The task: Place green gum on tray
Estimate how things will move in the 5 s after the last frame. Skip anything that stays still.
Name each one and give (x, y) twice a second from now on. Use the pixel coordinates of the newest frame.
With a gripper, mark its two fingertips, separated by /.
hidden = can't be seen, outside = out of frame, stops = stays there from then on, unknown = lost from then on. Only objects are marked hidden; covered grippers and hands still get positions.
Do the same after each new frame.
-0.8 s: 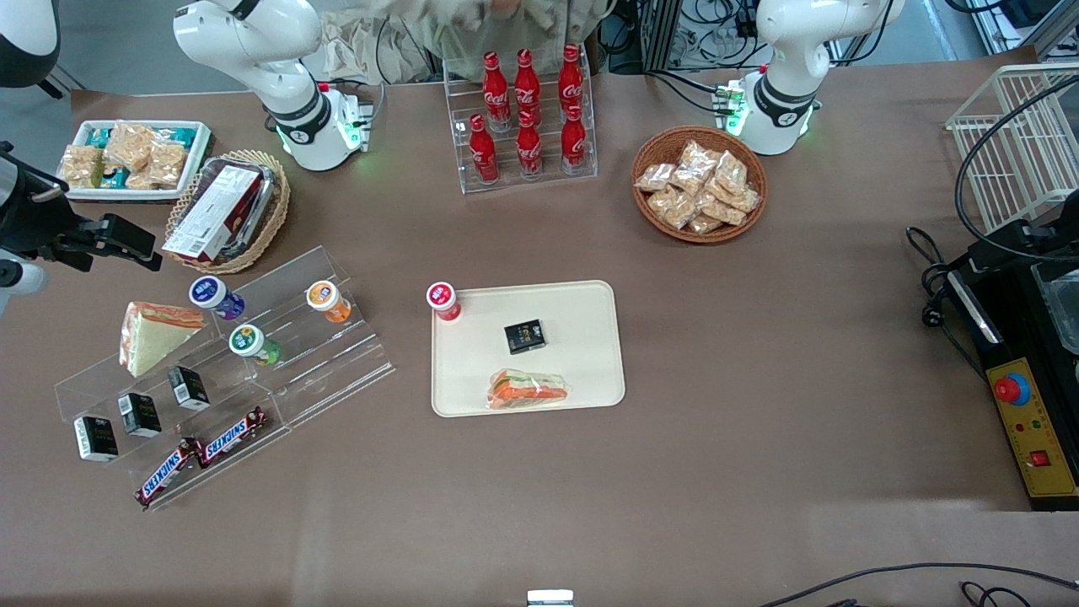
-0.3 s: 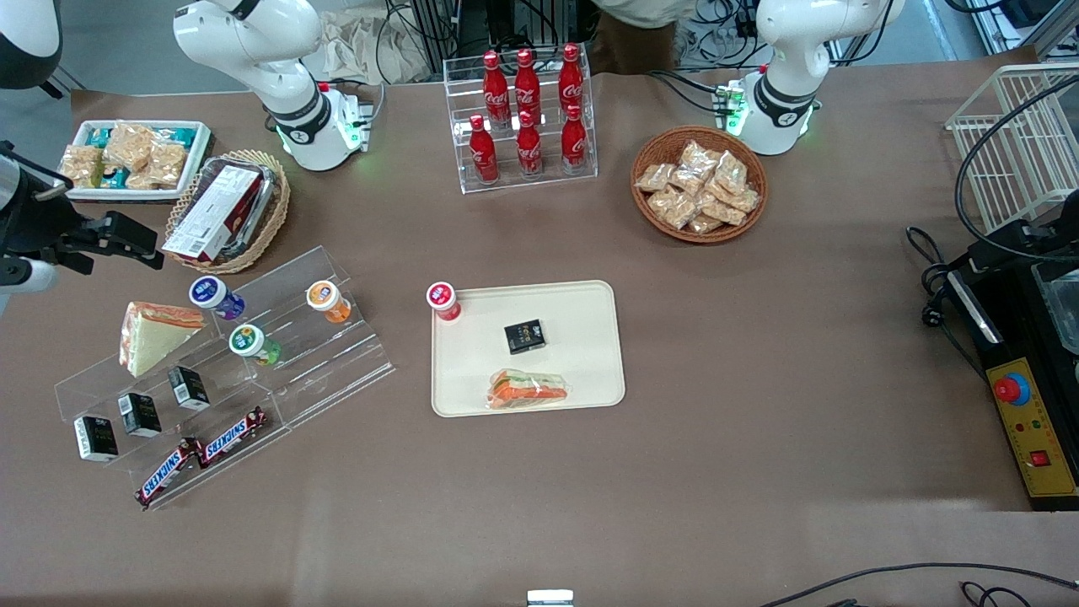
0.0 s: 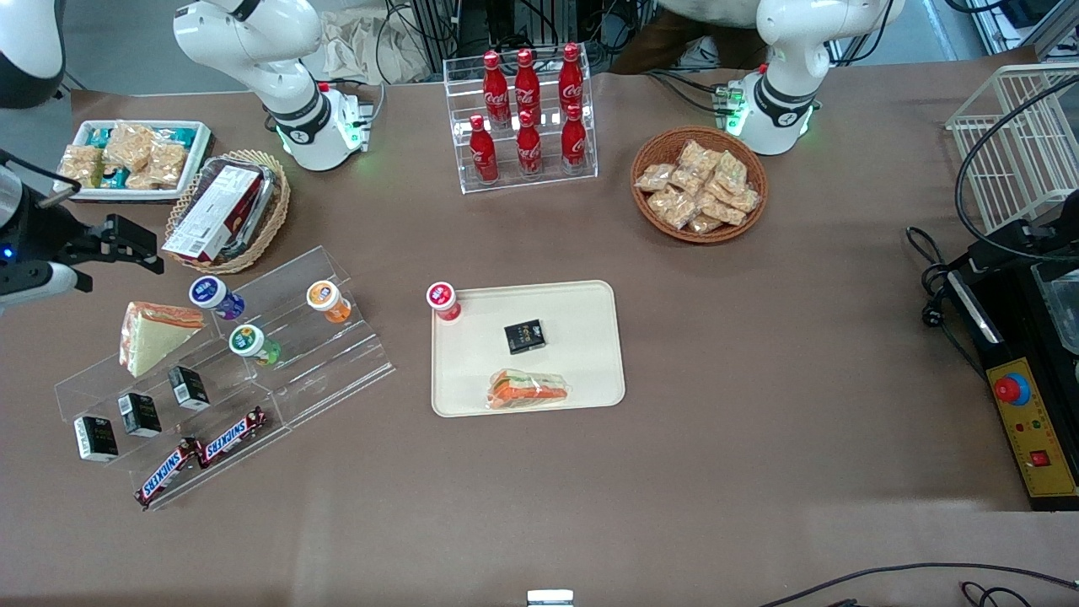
green gum bottle: (253, 344) (253, 344) (253, 344) (253, 344) (247, 340) (214, 319) (181, 299) (264, 268) (353, 277) (432, 308) hidden
gripper: (96, 284)/(161, 267) (155, 333)/(210, 315) (204, 344)/(252, 328) (224, 345)/(270, 331) (238, 350)/(268, 340) (230, 354)/(259, 344) (163, 309)/(199, 298) (214, 259)/(253, 254) (369, 264)/(405, 266) (429, 304)/(458, 307) (444, 324)/(471, 319)

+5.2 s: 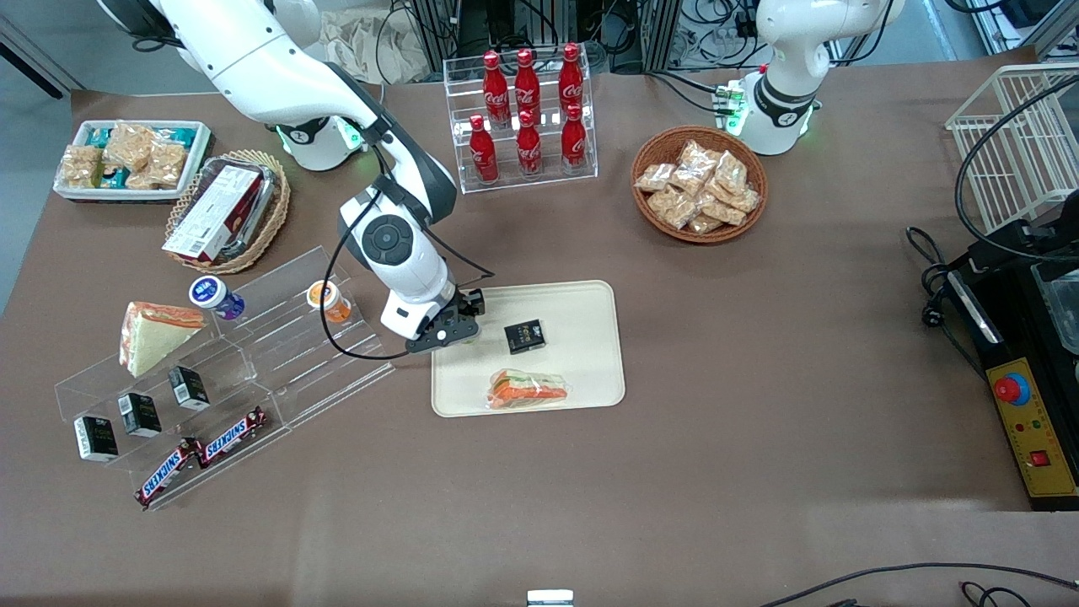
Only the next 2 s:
gripper: (448, 329)/(474, 321) (446, 336)/(483, 320) (443, 337)/(482, 320) (413, 317)/(459, 298) (328, 259)/(389, 241)

